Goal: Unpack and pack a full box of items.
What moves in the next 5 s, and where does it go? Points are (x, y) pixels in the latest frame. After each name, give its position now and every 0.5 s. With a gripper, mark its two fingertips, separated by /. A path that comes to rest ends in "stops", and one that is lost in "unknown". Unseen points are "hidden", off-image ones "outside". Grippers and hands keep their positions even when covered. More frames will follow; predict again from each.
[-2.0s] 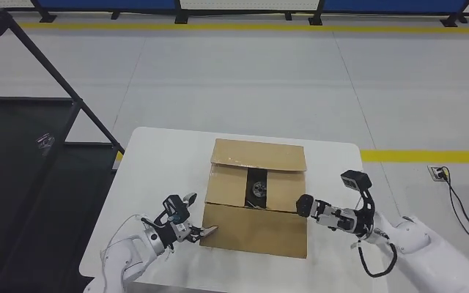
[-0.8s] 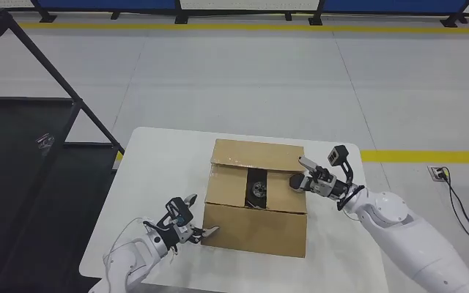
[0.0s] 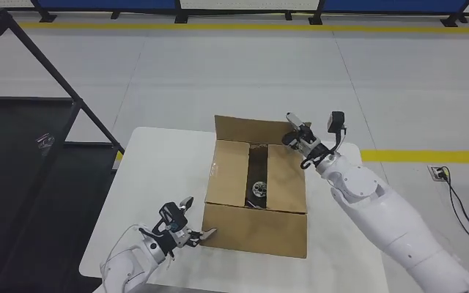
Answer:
robot's left gripper: (188, 195)/(217, 230) (187, 193)/(218, 227) (189, 194)/(219, 227) (189, 198)/(219, 232) (191, 200)/(220, 234) (158, 190)/(195, 215) (118, 200)/(160, 211) (160, 192)/(192, 215) (170, 176)/(202, 197) (178, 168)/(209, 187) (173, 165)/(207, 179)
robot's right gripper: (290, 113)/(286, 136) (284, 108)/(283, 127) (281, 104)/(288, 127) (276, 105)/(283, 131) (278, 107)/(283, 134) (261, 111)/(263, 130) (257, 124)/(255, 136) (265, 126)/(261, 136) (271, 129)/(265, 138) (277, 130)/(271, 139) (279, 130)/(272, 139)

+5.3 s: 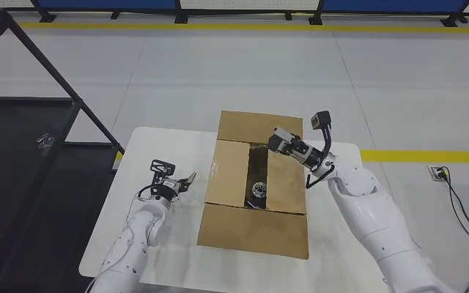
robot's left gripper: (160, 164)/(196, 174) (171, 165)/(205, 178) (182, 168)/(215, 183) (176, 165)/(210, 178) (160, 167)/(195, 176) (148, 171)/(184, 179) (134, 184)/(168, 200) (125, 187)/(157, 204) (124, 186)/(156, 205) (134, 184)/(165, 208) (154, 184)/(187, 215)
robot's right gripper: (277, 129)/(271, 139) (278, 130)/(271, 140) (278, 131)/(271, 141) (279, 132)/(272, 141) (279, 131)/(272, 141) (278, 130)/(271, 140) (274, 129)/(269, 140) (244, 151)/(258, 163) (231, 154)/(249, 169) (227, 150)/(242, 168) (227, 135)/(235, 158)

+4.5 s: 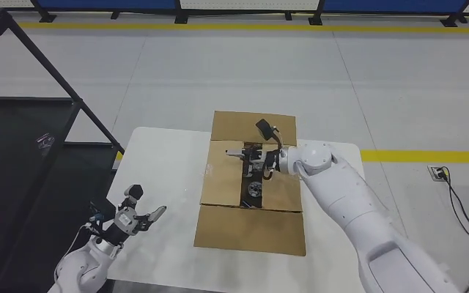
robot's left gripper: (134, 184)/(165, 208) (154, 184)/(187, 215) (168, 179)/(208, 206) (159, 170)/(201, 186) (133, 176)/(175, 185) (133, 184)/(173, 193) (132, 179)/(172, 191) (128, 154)/(177, 175) (208, 152)/(246, 183) (211, 154)/(248, 185) (241, 169)/(272, 178)
robot's right gripper: (227, 150)/(242, 168) (227, 135)/(235, 158) (209, 127)/(218, 149) (198, 134)/(206, 151) (216, 125)/(219, 143) (244, 120)/(239, 134) (255, 127)/(251, 139) (259, 134)/(253, 137) (312, 158)/(303, 144) (312, 157)/(302, 143) (337, 170)/(329, 148)

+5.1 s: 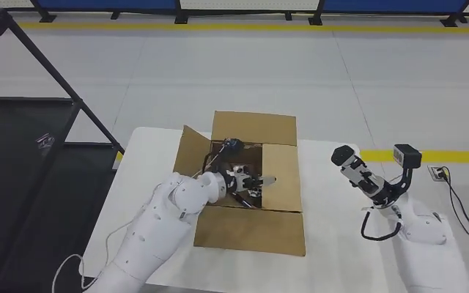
robot's left gripper: (246, 173)/(276, 179) (262, 177)/(288, 179) (278, 165)/(300, 171) (301, 168)/(327, 179) (310, 177)/(341, 188) (310, 187)/(342, 202) (314, 164)/(344, 178) (262, 119)/(278, 124) (199, 120)/(207, 128) (151, 146)/(156, 156) (146, 156)/(149, 158)
robot's right gripper: (345, 171)/(337, 149) (356, 174)/(347, 151) (368, 173)/(358, 149) (403, 182)/(390, 157) (417, 187)/(403, 161) (412, 183)/(398, 159) (426, 172)/(407, 149) (367, 155)/(369, 134) (328, 169)/(342, 137) (257, 188)/(281, 149) (245, 186)/(270, 152)

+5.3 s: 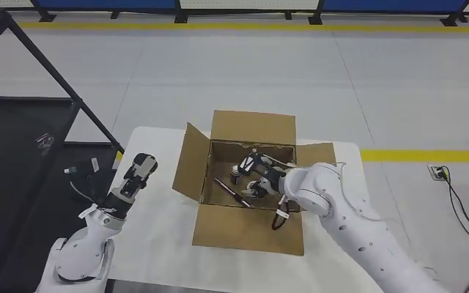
round silver metal part: (255, 190) (255, 190) (255, 190) (254, 174) (320, 173) (349, 184) (350, 190) stops
robot's right gripper: (241, 196)/(264, 161) (241, 201)/(264, 173) (242, 200)/(262, 179) (246, 178)/(256, 168) (309, 165)/(326, 158) (345, 182)/(362, 182) (343, 188)/(358, 188) (336, 188)/(358, 187) (344, 165)/(388, 166) (271, 169)/(307, 143) (229, 190)/(252, 162)

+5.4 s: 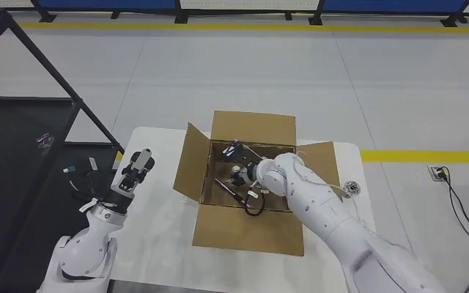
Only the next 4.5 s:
small blue spray can: (237, 175) (241, 167) (246, 159) (299, 171) (346, 204) (351, 215) stops
robot's left gripper: (145, 156)/(147, 151) (145, 156)/(147, 151) (145, 156)/(147, 151) (145, 156)/(147, 151) (145, 156)/(147, 151) (145, 156)/(147, 151) (145, 156)/(147, 151) (145, 156)/(147, 151) (142, 156)/(144, 151) (122, 158)/(119, 152)
robot's right gripper: (223, 185)/(247, 161) (227, 170)/(233, 164) (229, 155)/(235, 148) (285, 167)/(295, 159) (356, 214)/(367, 213) (348, 210)/(358, 210) (339, 208)/(364, 207) (360, 189)/(389, 188) (354, 184)/(381, 184) (316, 171)/(343, 171)

